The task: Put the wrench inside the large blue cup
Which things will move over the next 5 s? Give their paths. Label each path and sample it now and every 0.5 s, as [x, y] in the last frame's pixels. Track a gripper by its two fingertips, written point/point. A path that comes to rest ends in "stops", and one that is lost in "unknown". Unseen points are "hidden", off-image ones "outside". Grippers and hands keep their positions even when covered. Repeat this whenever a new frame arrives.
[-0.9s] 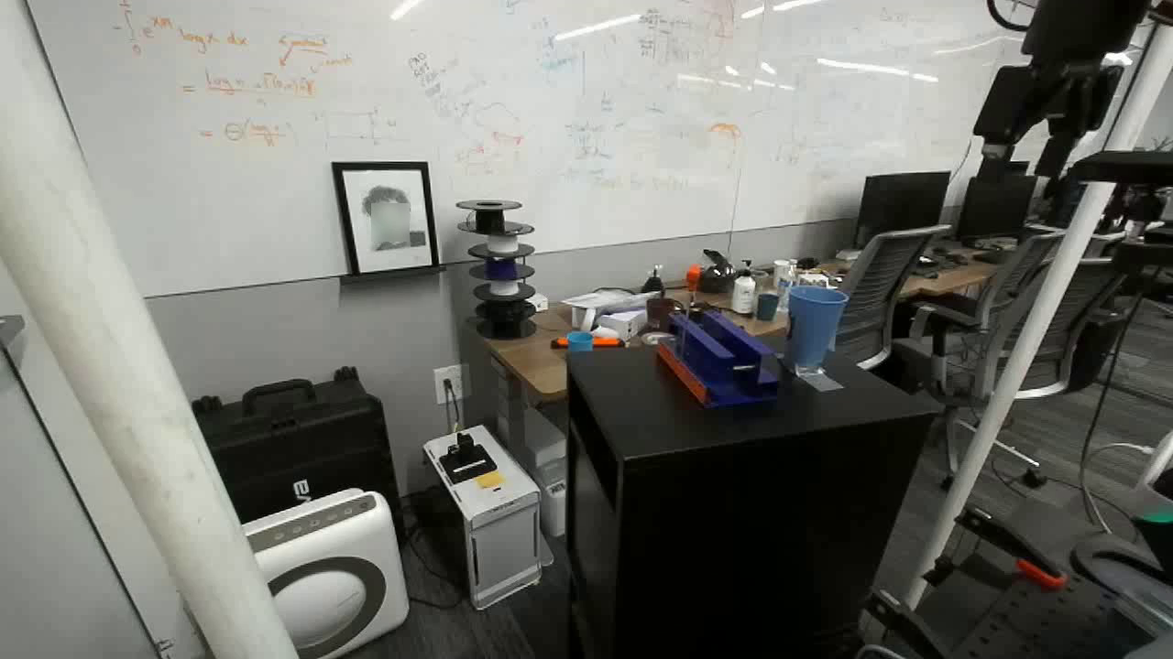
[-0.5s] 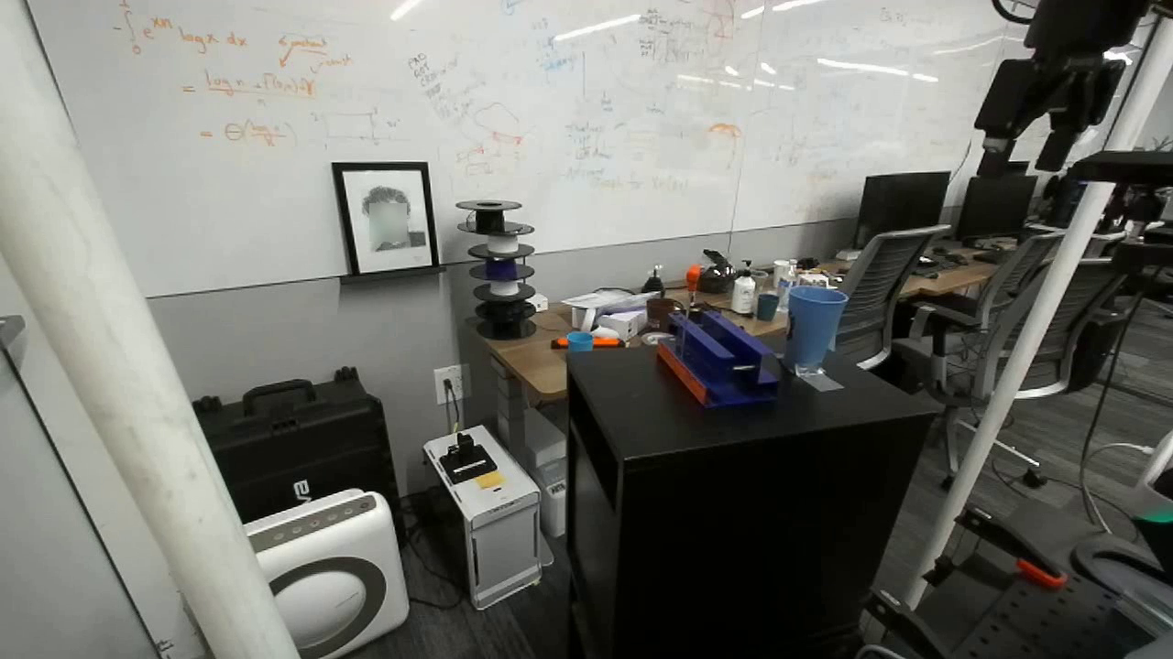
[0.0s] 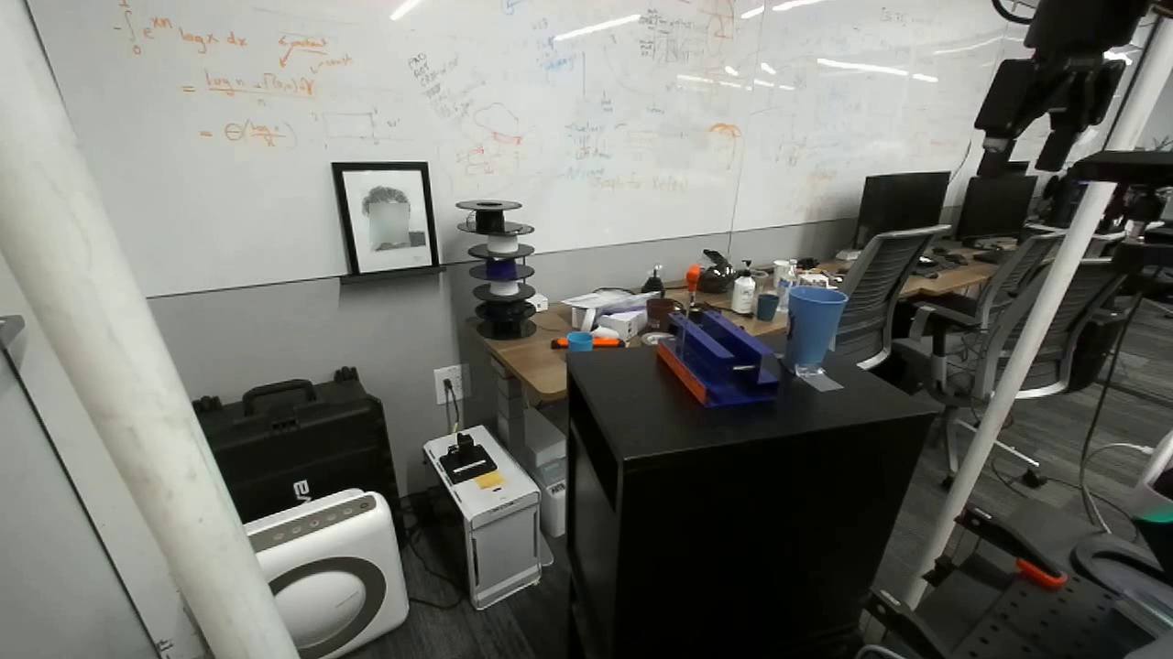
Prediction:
orange T-handle hex wrench: [693, 304] [693, 304] [693, 304] [693, 304] [693, 304] [693, 304] [693, 304] [693, 304] [693, 304] [694, 287] [694, 267]
gripper: [1044, 173]/[990, 181] [1044, 173]/[990, 181] [992, 162]/[930, 167] [865, 157]/[802, 147] [793, 194]/[738, 174] [741, 222]/[690, 203] [719, 252]/[669, 234] [714, 282]/[663, 268] [706, 297]/[677, 290] [694, 285]/[688, 283] [693, 260]/[687, 258]

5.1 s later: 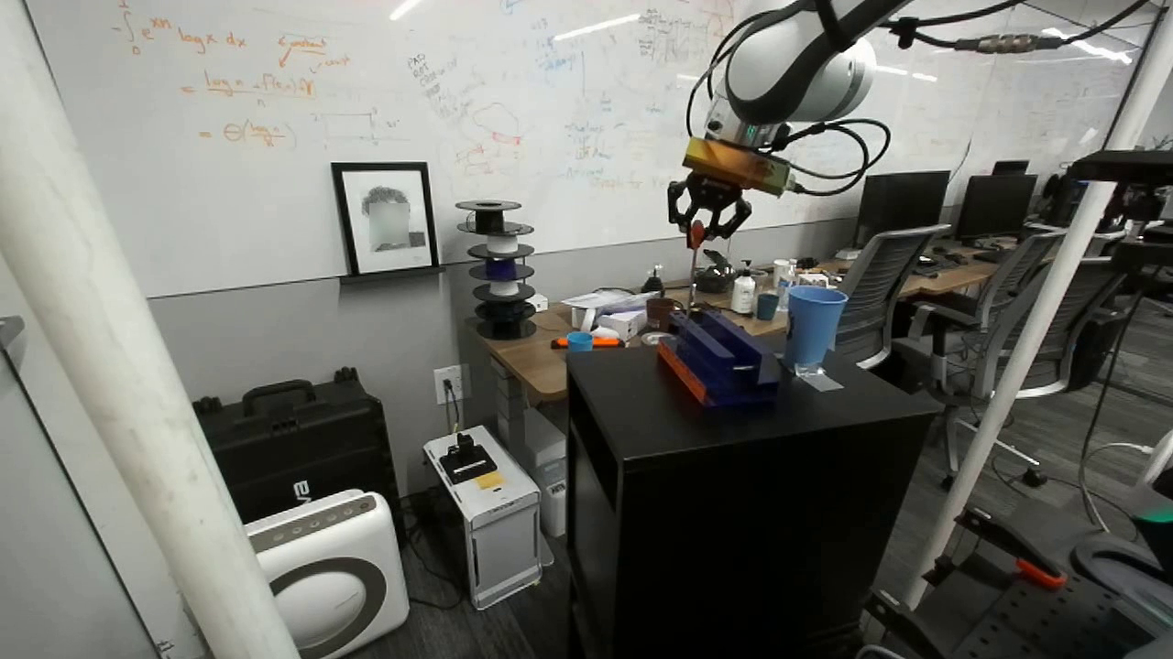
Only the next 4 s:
orange T-handle hex wrench: [695, 262] [709, 230] [728, 204] [775, 208] [804, 232] [820, 263] [833, 284] [836, 303] [838, 317]
gripper: [694, 252]/[688, 250] [701, 220]/[695, 218] [727, 186]/[721, 184] [784, 179]/[778, 178] [800, 217]/[793, 215] [818, 250]/[811, 249] [841, 269]/[831, 267] [858, 257]/[815, 250] [858, 202]/[798, 195]

